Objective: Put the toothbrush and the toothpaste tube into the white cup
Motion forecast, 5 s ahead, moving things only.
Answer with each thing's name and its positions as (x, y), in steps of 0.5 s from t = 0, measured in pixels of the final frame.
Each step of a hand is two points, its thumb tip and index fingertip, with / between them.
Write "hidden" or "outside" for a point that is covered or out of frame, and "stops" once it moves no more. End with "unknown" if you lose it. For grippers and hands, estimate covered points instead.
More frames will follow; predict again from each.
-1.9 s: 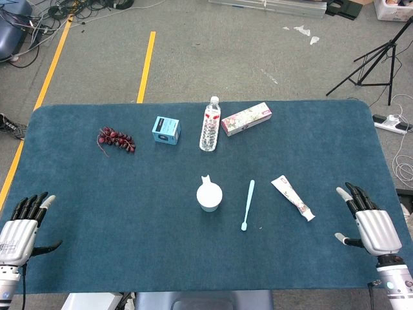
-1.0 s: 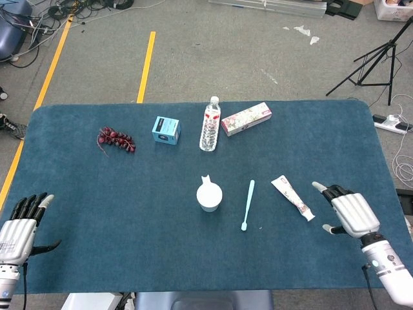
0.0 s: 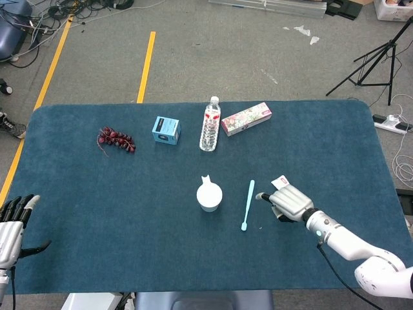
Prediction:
left robot hand: (50, 242)/(38, 196) (48, 242)/(35, 196) (46, 242)/(33, 196) (45, 241)/(32, 196) (43, 241)/(28, 196) stops
right robot hand: (273, 208)/(257, 198) (265, 213)/(250, 206) (259, 217)/(244, 211) (254, 218)/(240, 214) (253, 220)/(239, 215) (256, 219)/(242, 215) (262, 218)/(248, 214) (265, 216)/(252, 213) (271, 215)/(259, 208) (274, 217)/(260, 203) (269, 218)/(253, 203)

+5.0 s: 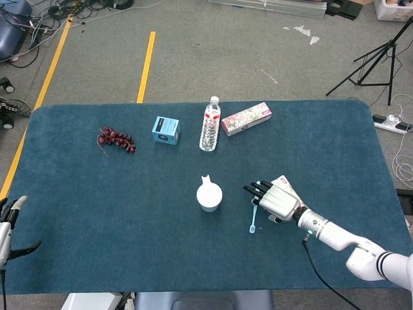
light blue toothbrush: (255, 207) (255, 207) (255, 207) (255, 207) (255, 207) (256, 208) (259, 209) (264, 205) (264, 196) (264, 193) (254, 189)
right robot hand: (269, 218)/(253, 203) (263, 216)/(248, 205) (264, 216)/(248, 205) (262, 216)/(247, 205) (261, 216)/(247, 204) (260, 215)/(250, 206) (260, 214)/(255, 208) (261, 212)/(256, 207) (265, 203)/(260, 198) (265, 197)/(260, 190) (253, 191)/(251, 184)

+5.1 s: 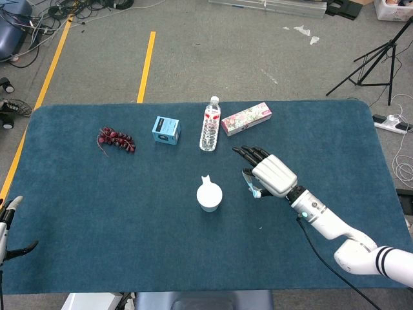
light blue toothbrush: (252, 189) (236, 182) (222, 187) (218, 191) (217, 192) (213, 192) (217, 193) stops
left robot hand: (37, 242)/(21, 197) (35, 241)/(18, 196) (33, 240)/(15, 196) (31, 240)/(13, 196) (31, 240)/(13, 196) (32, 241)/(14, 196) (32, 241)/(14, 196) (32, 241)/(14, 196) (35, 241)/(18, 197) (37, 242)/(22, 197) (38, 242)/(23, 198)
right robot hand: (250, 189)/(249, 183) (234, 185)/(233, 179) (220, 191)/(220, 183) (215, 195)/(216, 188) (214, 196)/(216, 190) (210, 195)/(209, 186) (209, 191)/(202, 173) (229, 180)/(219, 156) (273, 178)/(267, 157) (317, 201)/(312, 183) (327, 215)/(321, 196)

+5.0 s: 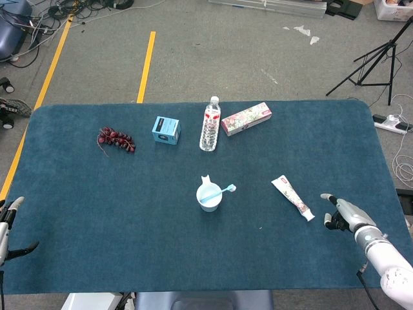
floral toothpaste tube: (293, 197) (293, 197) (291, 197) (283, 203) (276, 203) (278, 204) (279, 204) (278, 204) (276, 204) (272, 203) (270, 202)
right robot hand: (327, 215)/(321, 196) (325, 221)/(320, 203) (315, 226)/(309, 209) (299, 238)/(290, 222) (286, 239)/(276, 223) (295, 232)/(281, 223) (305, 238)/(293, 222) (299, 235)/(288, 220) (289, 235)/(277, 220) (280, 234)/(268, 218) (275, 233)/(262, 218)

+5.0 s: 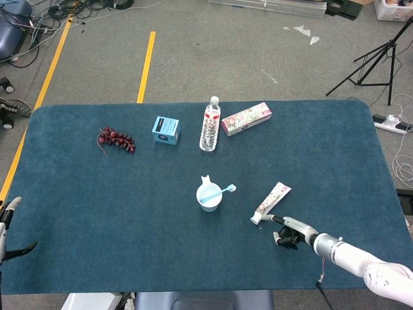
floral toothpaste tube: (270, 202) (272, 203) (272, 203) (272, 203) (272, 203) (272, 204) (274, 204) (276, 199) (277, 188) (268, 172) (246, 158)
right robot hand: (275, 233)/(262, 218) (285, 228)/(274, 220) (282, 222)/(270, 204) (275, 219)/(262, 203) (273, 218)/(259, 203) (272, 218)/(262, 207) (272, 215)/(265, 207) (274, 207)/(269, 200) (281, 195)/(277, 185) (270, 180)/(268, 168) (247, 166)/(247, 154)

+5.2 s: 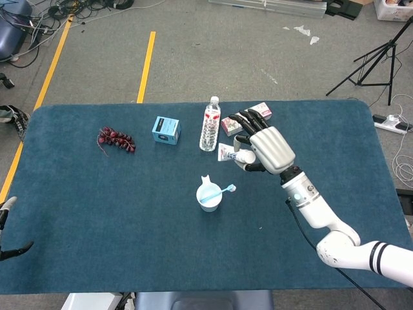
floral toothpaste tube: (236, 154) (215, 165) (211, 177) (210, 184) (212, 185) (214, 187) (216, 190) (215, 192) (213, 194) stops
right robot hand: (236, 161)/(236, 150) (215, 171)/(215, 159) (211, 181)/(210, 170) (209, 187)/(209, 176) (211, 189)/(210, 178) (213, 191)/(212, 180) (214, 193)/(214, 182) (213, 195)/(212, 184) (211, 197)/(211, 187) stops

